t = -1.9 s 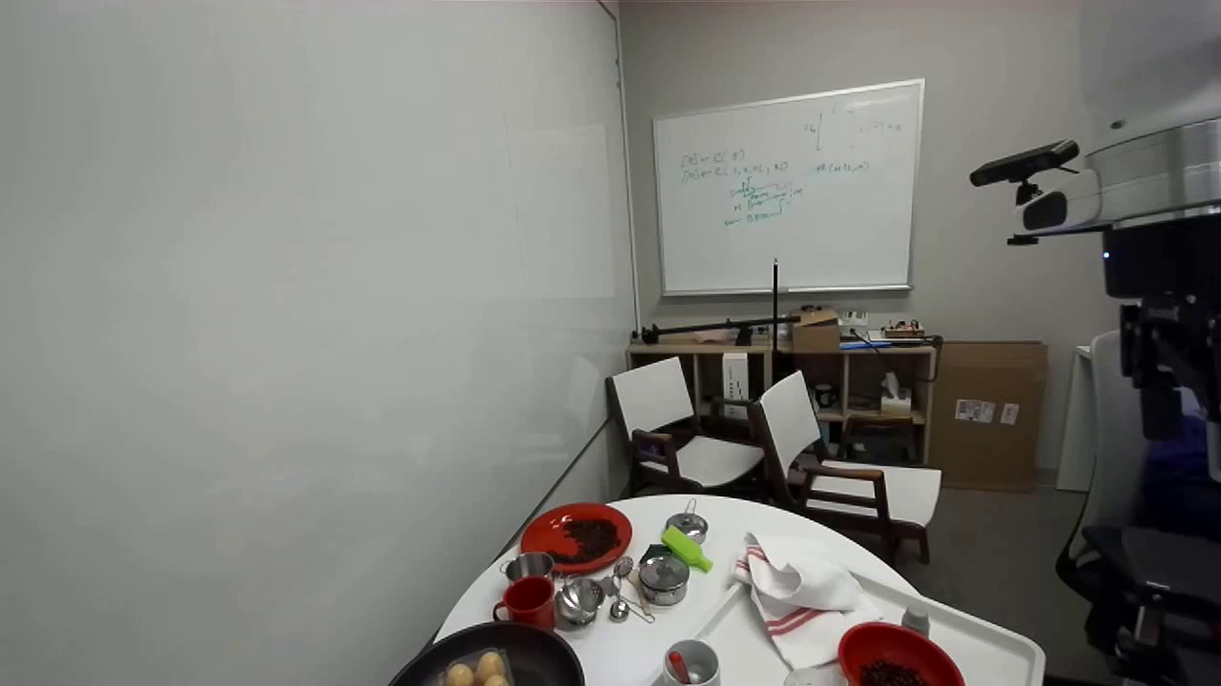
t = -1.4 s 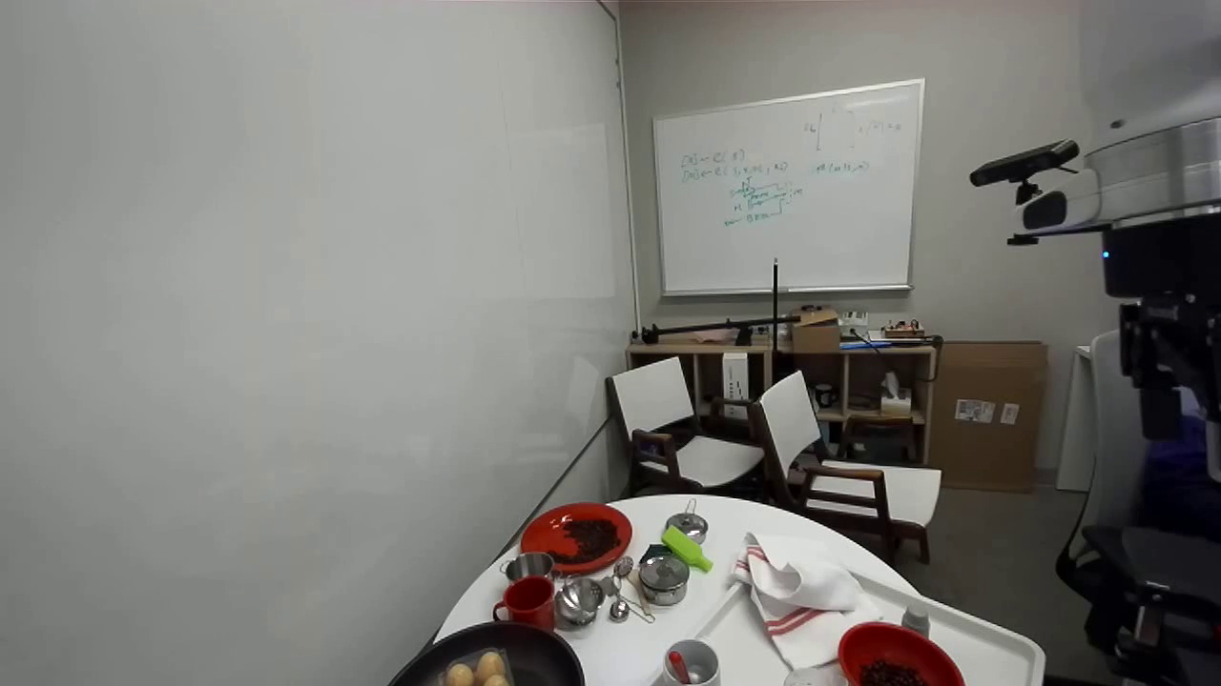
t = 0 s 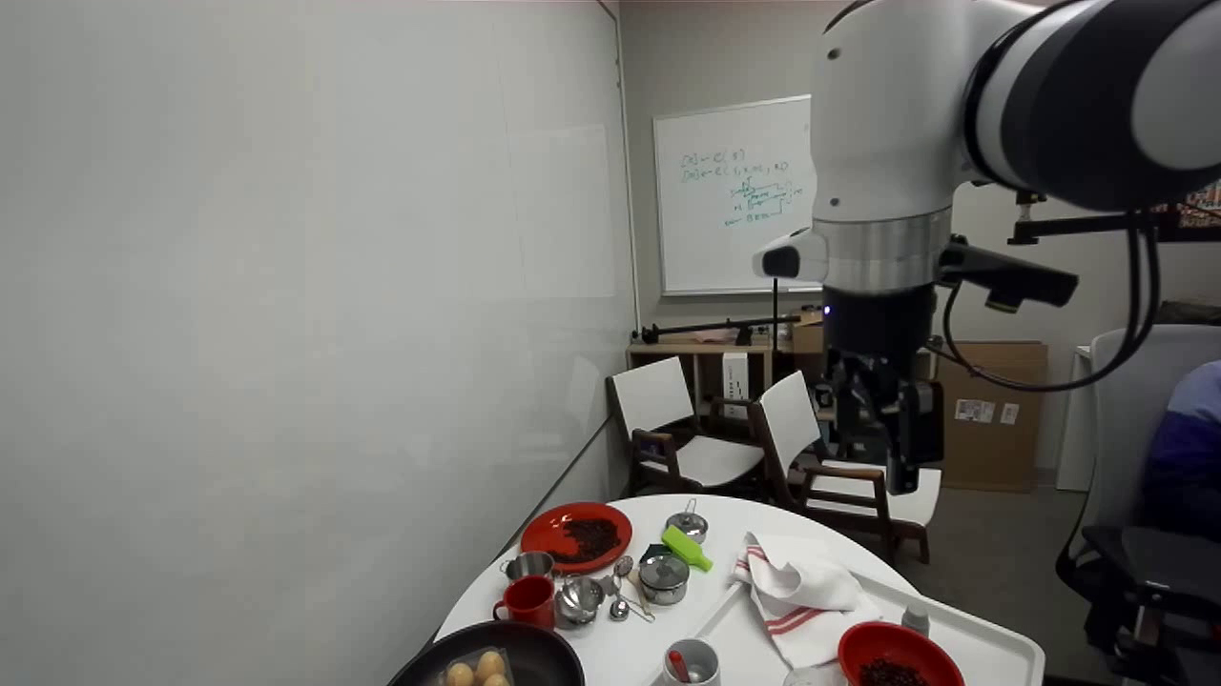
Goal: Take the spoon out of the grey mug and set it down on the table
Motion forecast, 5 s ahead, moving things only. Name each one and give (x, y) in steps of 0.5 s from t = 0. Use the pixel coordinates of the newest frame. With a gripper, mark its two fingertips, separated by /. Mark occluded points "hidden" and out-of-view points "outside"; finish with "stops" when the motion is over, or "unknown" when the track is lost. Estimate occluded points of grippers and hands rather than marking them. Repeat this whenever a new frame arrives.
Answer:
gripper: (844, 429)/(892, 487) (817, 490)/(859, 550) (792, 493)/(813, 557) (752, 484)/(754, 548) (708, 532)/(708, 603) (698, 566)/(696, 638) (700, 563)/(698, 630) (713, 552)/(707, 619) (709, 596)/(704, 667) (675, 600)/(665, 668) (678, 618)/(669, 677)

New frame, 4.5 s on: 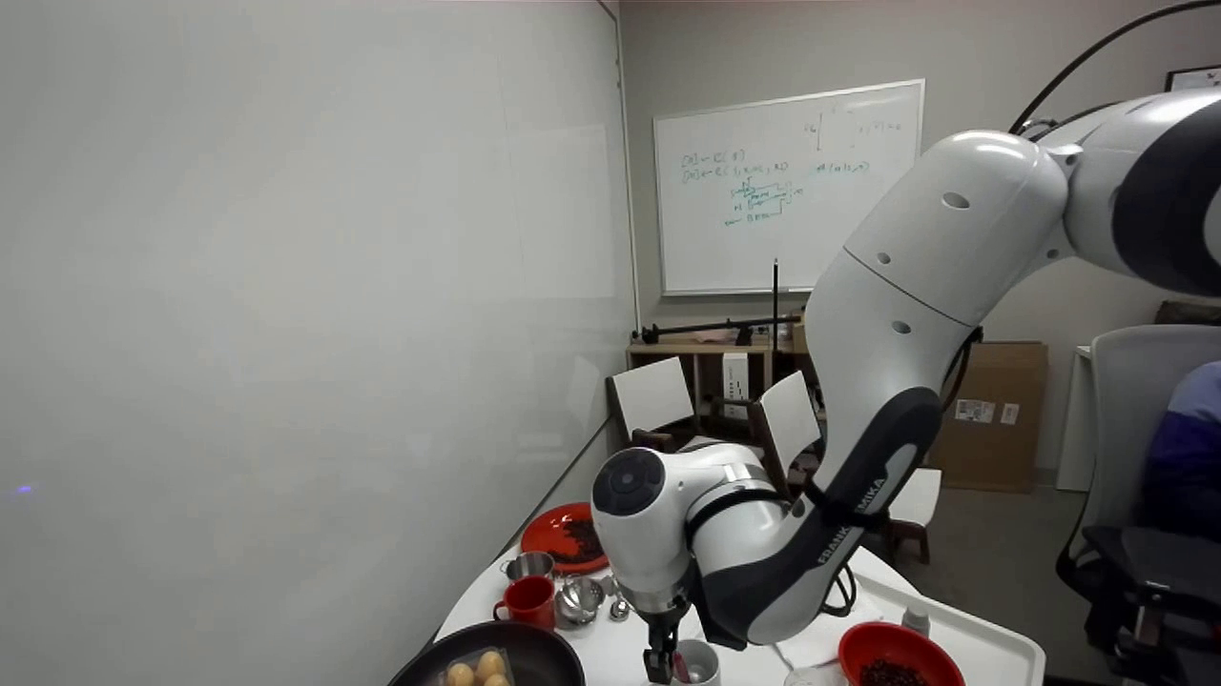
red-handled metal spoon: (685, 675) (685, 675) hidden hidden hidden (638, 627) (641, 640) (661, 656) (721, 664) (769, 642) (770, 645)
gripper: (676, 599)/(666, 667) (677, 616)/(669, 678) (671, 637)/(668, 659) (669, 646)/(667, 657) (652, 634)/(650, 645) (616, 586)/(613, 597) (612, 582)/(609, 593) (639, 642)/(642, 656) (700, 649)/(707, 661) (733, 605)/(740, 616) (740, 590)/(744, 602)

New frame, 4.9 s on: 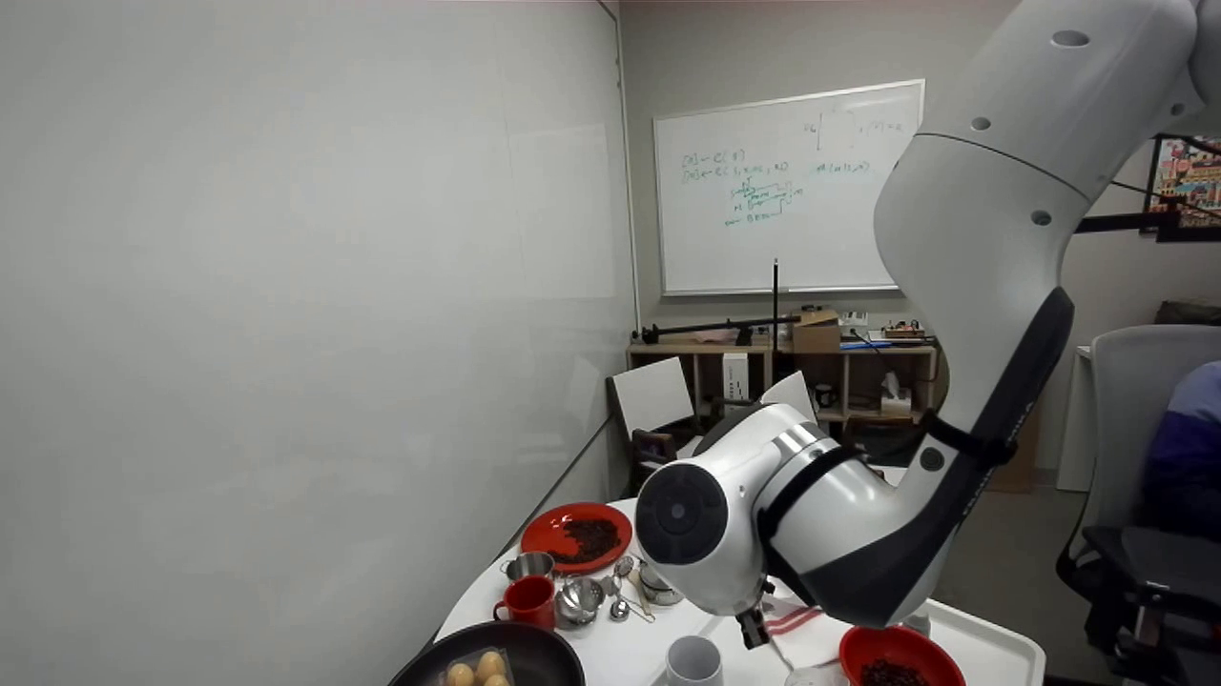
red-handled metal spoon: (771, 642) (768, 651) (767, 662) (778, 676) hidden hidden hidden hidden hidden hidden hidden
gripper: (738, 590)/(743, 602) (742, 604)/(745, 617) (717, 632)/(723, 644) outside outside outside outside (688, 675)/outside outside outside outside

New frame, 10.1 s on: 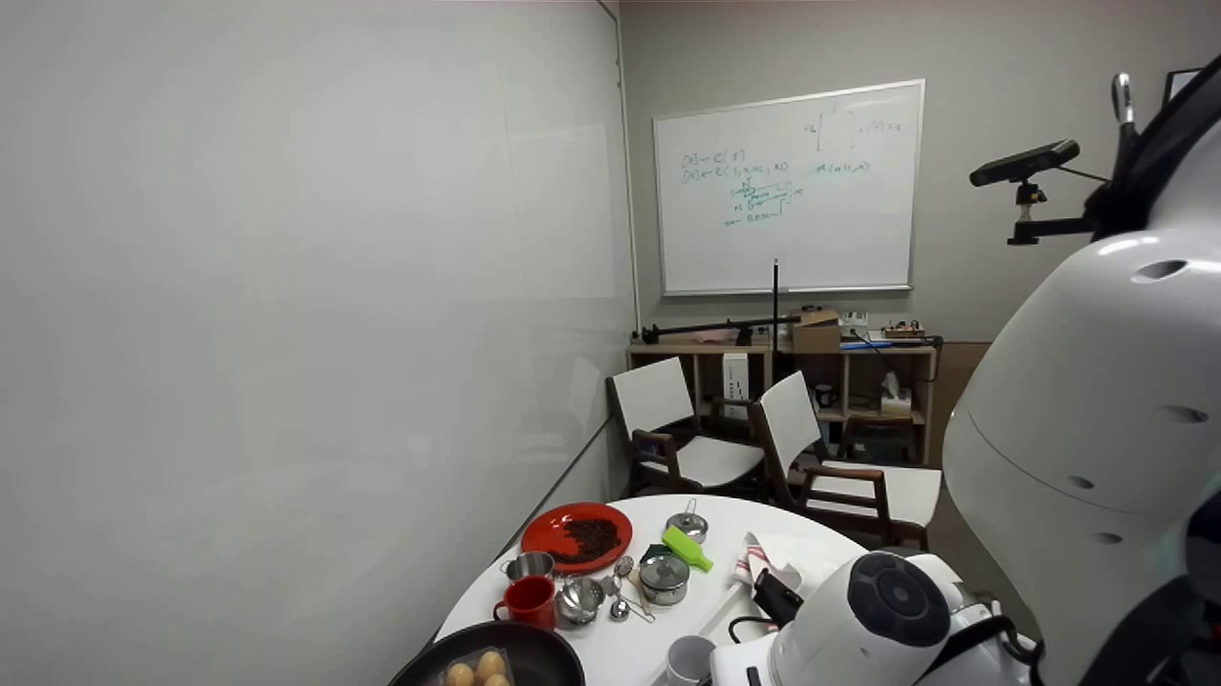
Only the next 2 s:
gripper: outside outside outside outside (636, 638)/outside

